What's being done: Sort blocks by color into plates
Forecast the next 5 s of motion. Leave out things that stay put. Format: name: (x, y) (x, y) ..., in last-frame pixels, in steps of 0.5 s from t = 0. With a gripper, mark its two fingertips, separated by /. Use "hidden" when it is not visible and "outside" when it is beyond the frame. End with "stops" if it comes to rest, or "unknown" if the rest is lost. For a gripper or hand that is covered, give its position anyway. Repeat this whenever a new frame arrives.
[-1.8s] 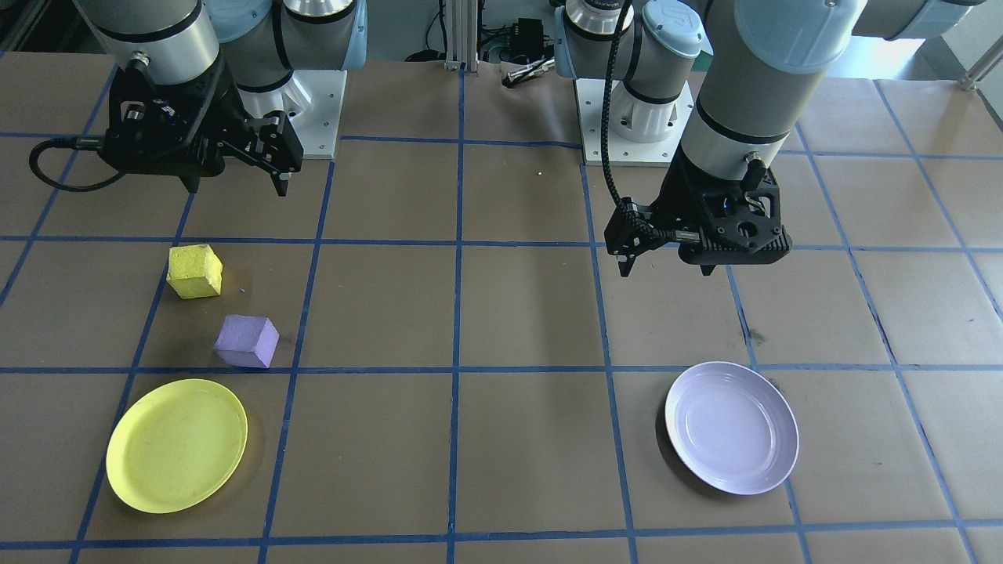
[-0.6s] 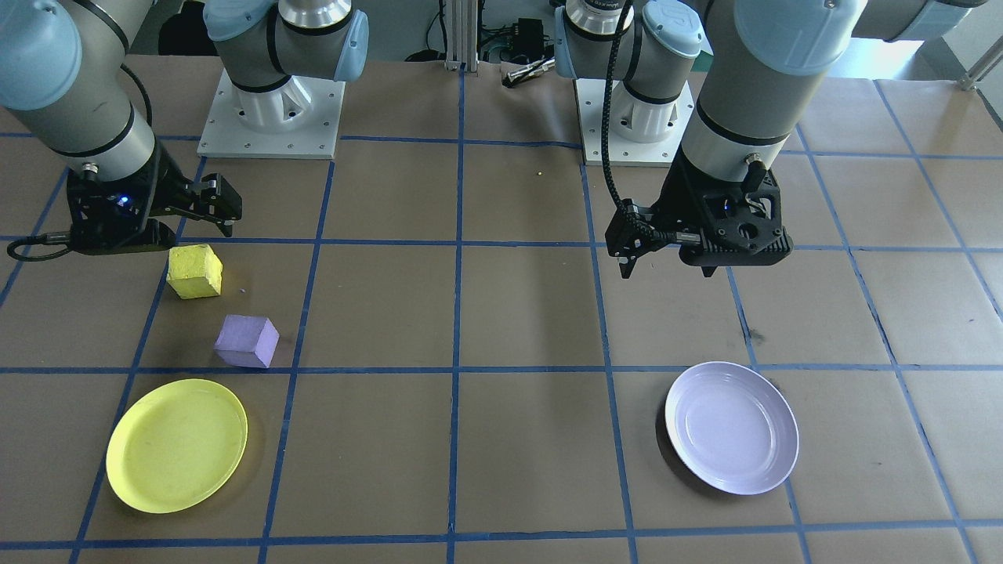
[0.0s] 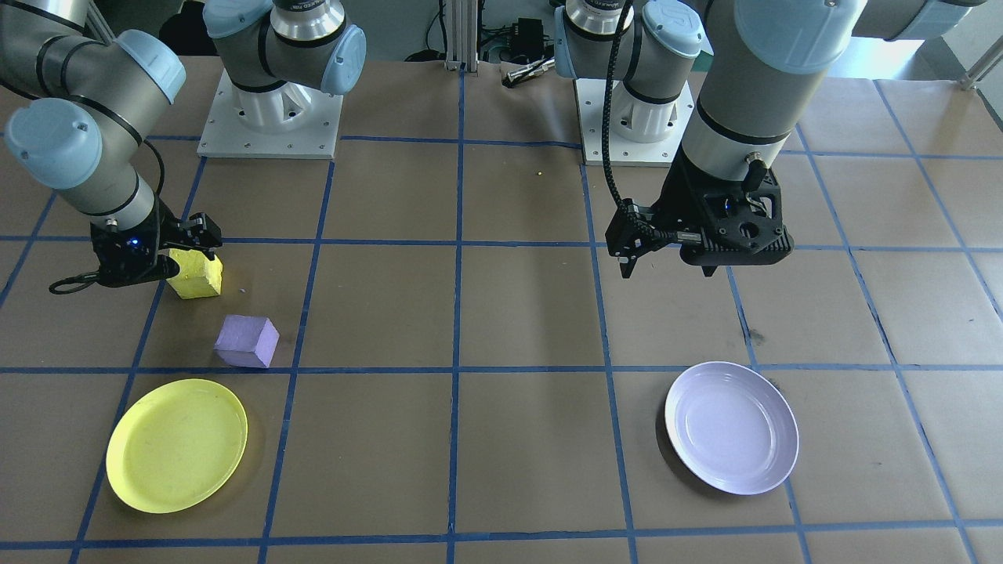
yellow block: (194, 271) (179, 308) (165, 345) (151, 382) (170, 407) (182, 423) stops
purple block: (246, 340) (246, 340) (246, 340) (246, 340) (246, 340) (246, 340) (246, 340) (246, 340) (289, 333) (338, 325) (388, 316)
left gripper: (215, 258)/(166, 269) (201, 298)/(152, 309) (188, 337)/(138, 348) (177, 376)/(126, 387) (197, 397)/(145, 411) (216, 403)/(155, 426) (237, 375)/(155, 419) (270, 347)/(193, 385) (316, 330)/(250, 363) (364, 316)/(310, 344) (408, 303)/(362, 325)

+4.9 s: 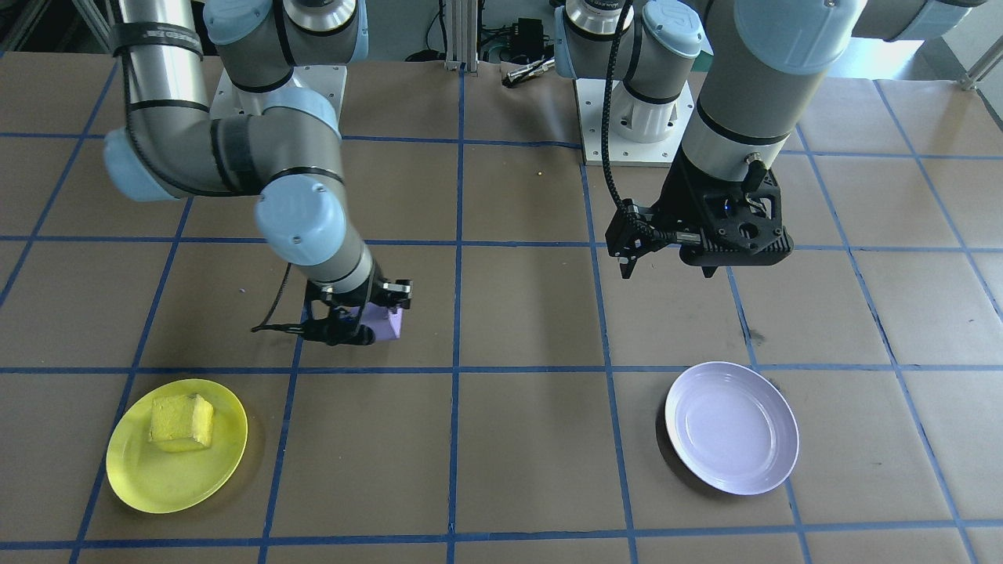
purple block: (378, 318) (437, 304) (497, 290) (539, 280) (539, 280) (539, 280) (539, 280) (539, 280) (539, 280) (580, 312) (644, 360)
left gripper: (403, 304)/(359, 327) (434, 299)/(379, 316) (465, 295)/(399, 304) (467, 279)/(392, 282) (400, 236)/(320, 237) (333, 193)/(247, 191) (305, 178)/(217, 175) stops
right gripper: (625, 277)/(707, 276) (624, 278)/(705, 276) (622, 280)/(703, 277) (609, 279)/(688, 279) (570, 275)/(642, 284) (531, 271)/(595, 289) (514, 273)/(574, 292) (512, 280)/(569, 293) (516, 283)/(565, 292) (561, 311)/(607, 323) (626, 355)/(673, 371)

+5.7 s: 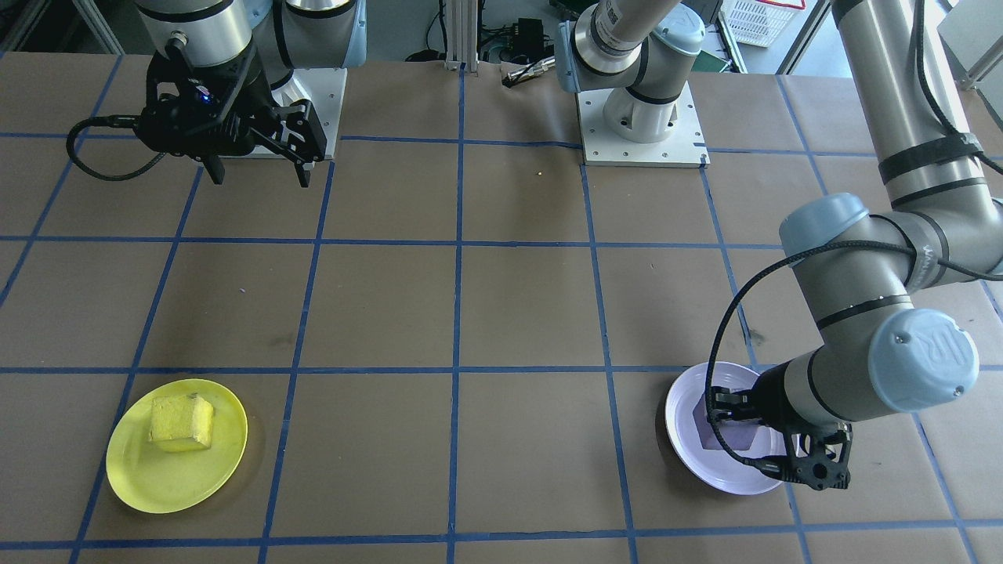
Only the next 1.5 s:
right gripper: (710, 410)/(758, 434) (721, 380)/(781, 395) (732, 350)/(803, 355) (743, 321)/(824, 318)

